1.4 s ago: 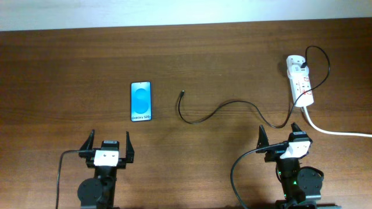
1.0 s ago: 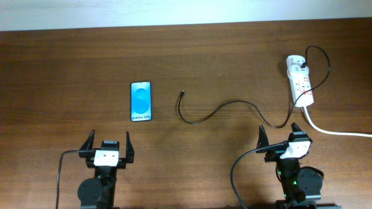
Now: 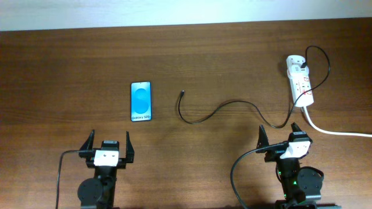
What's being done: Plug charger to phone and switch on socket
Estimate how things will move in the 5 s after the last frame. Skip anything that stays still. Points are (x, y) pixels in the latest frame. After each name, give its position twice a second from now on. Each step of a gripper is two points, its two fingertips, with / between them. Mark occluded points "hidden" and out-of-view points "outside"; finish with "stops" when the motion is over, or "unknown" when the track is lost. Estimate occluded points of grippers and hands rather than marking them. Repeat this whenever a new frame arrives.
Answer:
blue-screen Galaxy phone: (141, 101) (141, 101) (141, 101) (141, 101) (141, 101) (140, 101) (139, 101) (141, 101) (148, 93) (164, 89) (169, 90)
robot's left gripper: (94, 132)/(126, 133) (95, 127)/(128, 129) (107, 76)/(136, 81) (126, 84)/(152, 85) (128, 98)/(152, 100) (129, 102)/(153, 102) (129, 101)/(151, 101) (131, 103)/(150, 102) (139, 90)/(158, 88) (158, 90)/(174, 83) (162, 100)/(176, 85)

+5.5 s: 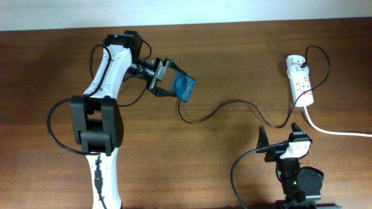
blue-screen Galaxy phone: (180, 84) (181, 84) (184, 85) (188, 87) (198, 91) (212, 97) (215, 102) (237, 83) (251, 50) (233, 48) (224, 46)
robot's left gripper: (177, 94)/(186, 74) (178, 93)/(186, 73) (169, 100)/(178, 81) (185, 96)/(197, 79) (190, 100)/(202, 84) (207, 106)/(220, 90) (209, 106)/(221, 90) (222, 77)/(227, 72) (214, 57)/(217, 47) (217, 49)/(219, 40) (221, 44)/(223, 38)
robot's right gripper: (262, 126)/(292, 123) (262, 126)/(292, 123) (258, 124)/(285, 120) (229, 98)/(245, 93) (206, 97)/(217, 102) (210, 103)/(220, 107) (216, 103)/(216, 103) (235, 92)/(235, 92) (242, 53)/(242, 53) (227, 53)/(227, 54) (218, 49)/(218, 49)

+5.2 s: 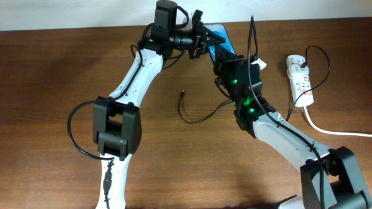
blue-screen Galaxy phone: (220, 46) (205, 40) (171, 34) (145, 29) (135, 28) (135, 28) (142, 30) (158, 34) (178, 38) (189, 40) (191, 41)
black charger cable plug: (183, 93) (183, 93) (183, 93) (183, 93) hidden hidden hidden (190, 76) (198, 79) (194, 80) (195, 76)
robot's left gripper: (223, 42)/(224, 41) (215, 37)/(215, 37) (179, 31)/(179, 31) (139, 25)/(138, 24) (139, 25)/(139, 24) (139, 25)/(139, 24) (142, 26)/(142, 25) (167, 30)/(167, 30) (186, 35)/(186, 35) (197, 37)/(197, 36) (197, 37)/(197, 36)
robot's right gripper: (218, 47)/(217, 48) (218, 39)/(217, 55) (221, 60)/(239, 75) (189, 79)/(212, 84) (182, 96)/(187, 98) (179, 96)/(184, 97) (184, 82)/(184, 82) (190, 86)/(191, 86) (204, 90)/(204, 90) (192, 86)/(192, 86) (196, 83)/(196, 83)

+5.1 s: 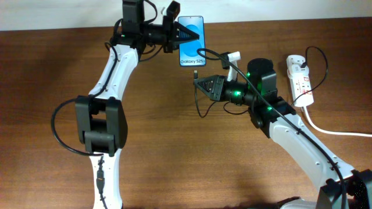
blue-screen Galaxy phone: (191, 41) (196, 44) (196, 44) (195, 43) (195, 43) (198, 44) (198, 44) (198, 44) (199, 44) (196, 57) (182, 79)
black charger cable plug: (195, 75) (195, 75) (195, 75) (196, 75) (197, 74) (197, 74) (198, 75) (198, 75) (199, 75) (198, 85) (184, 104)
robot's left gripper: (198, 37)/(198, 37) (202, 39)/(202, 39) (199, 38)/(199, 38) (202, 39)/(202, 39) (202, 39)/(202, 39) (204, 40)/(205, 40) (204, 40)/(204, 40) (205, 40)/(205, 40) (207, 40)/(207, 40) (203, 40)/(203, 40) (187, 83)/(187, 83)
robot's right gripper: (196, 83)/(196, 83) (196, 83)/(196, 83) (196, 82)/(196, 82) (196, 83)/(196, 83) (198, 81)/(198, 81) (198, 82)/(198, 82) (199, 82)/(199, 82) (199, 81)/(199, 81) (202, 79)/(202, 79) (204, 75)/(211, 75) (209, 82)/(220, 84)

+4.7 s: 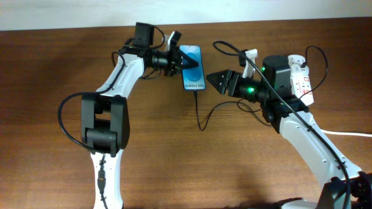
blue-screen Galaxy phone: (192, 67) (175, 88) (171, 89) (165, 91) (163, 92) stops
black charger cable plug: (195, 93) (176, 111) (173, 111) (167, 113) (165, 116) stops
robot's left gripper: (198, 62)/(198, 62) (178, 85)/(178, 85) (172, 88)/(177, 87) (159, 91)/(169, 90) (150, 92)/(165, 90) (127, 37)/(158, 37) stops
robot's right gripper: (209, 77)/(218, 79) (210, 88)/(223, 91) (210, 88)/(224, 92) (210, 88)/(224, 92) (211, 89)/(225, 93) (329, 52)/(361, 69) (355, 64)/(371, 85) (323, 73)/(343, 88) (309, 75)/(328, 89) (308, 76)/(327, 90) (305, 79)/(324, 93)

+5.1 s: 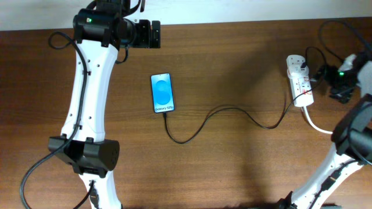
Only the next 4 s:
robot's left gripper: (127, 38)/(158, 37) (127, 38)/(158, 37) (127, 38)/(158, 37) (127, 38)/(158, 37) (127, 37)/(158, 37) (127, 37)/(158, 37) (103, 99)/(133, 98) (95, 131)/(126, 130) (95, 133)/(126, 132)
robot's right gripper: (312, 78)/(330, 93) (339, 38)/outside (288, 70)/(322, 70) (269, 65)/(309, 55) (257, 125)/(289, 118) (252, 130)/(282, 122) stops

